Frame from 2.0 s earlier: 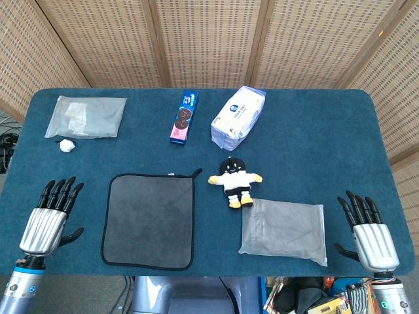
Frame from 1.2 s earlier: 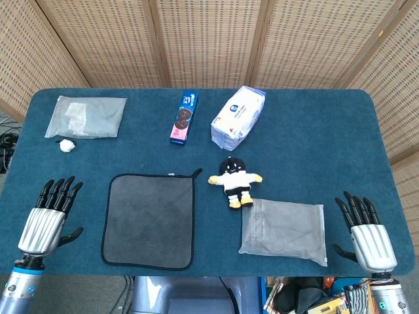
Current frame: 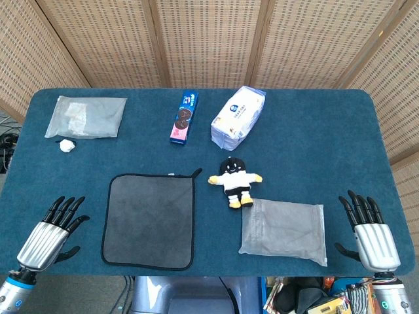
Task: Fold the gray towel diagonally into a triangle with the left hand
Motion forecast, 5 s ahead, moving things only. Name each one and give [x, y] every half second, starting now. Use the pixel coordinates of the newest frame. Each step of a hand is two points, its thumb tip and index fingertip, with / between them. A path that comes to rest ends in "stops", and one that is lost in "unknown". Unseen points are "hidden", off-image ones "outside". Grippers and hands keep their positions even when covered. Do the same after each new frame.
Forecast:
left robot hand: [79, 247]/[89, 218] [81, 260]/[95, 234] [91, 261]/[104, 236] [97, 263]/[114, 240] [98, 261]/[114, 241] [104, 260]/[121, 242] [105, 259]/[122, 241] [108, 258]/[124, 242] [109, 256]/[123, 243] [111, 253]/[121, 243] [114, 249]/[121, 243]
right robot hand: [335, 244]/[339, 197] [337, 243]/[342, 196] [339, 242]/[344, 195] [340, 241]/[348, 195] stops

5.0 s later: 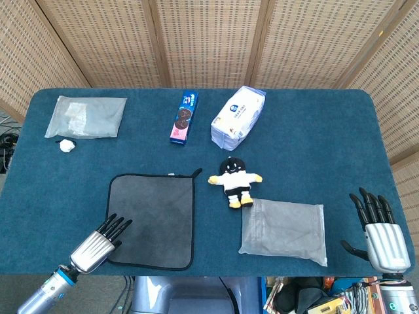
gray towel with green underside: [149, 221] [150, 221] [151, 220] [155, 217] [158, 213] [162, 210] [164, 207] [165, 206] stops
left robot hand: [114, 249]/[121, 243] [116, 247]/[121, 242] [122, 239]/[127, 234] [134, 222]/[138, 219] [148, 206]/[152, 202] [163, 193]/[168, 189] [177, 186]/[181, 182] [183, 182]/[187, 178] [186, 180]/[191, 176] [190, 177]/[194, 170] [176, 181]/[193, 156]

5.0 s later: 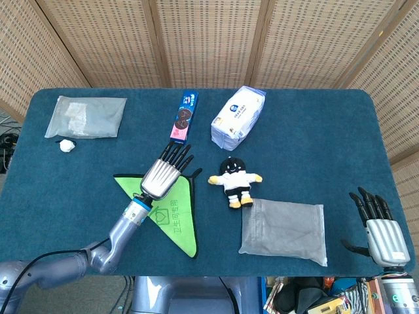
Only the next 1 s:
left robot hand: [176, 181]/[193, 156] [146, 198]/[157, 165] [90, 235]/[95, 194]

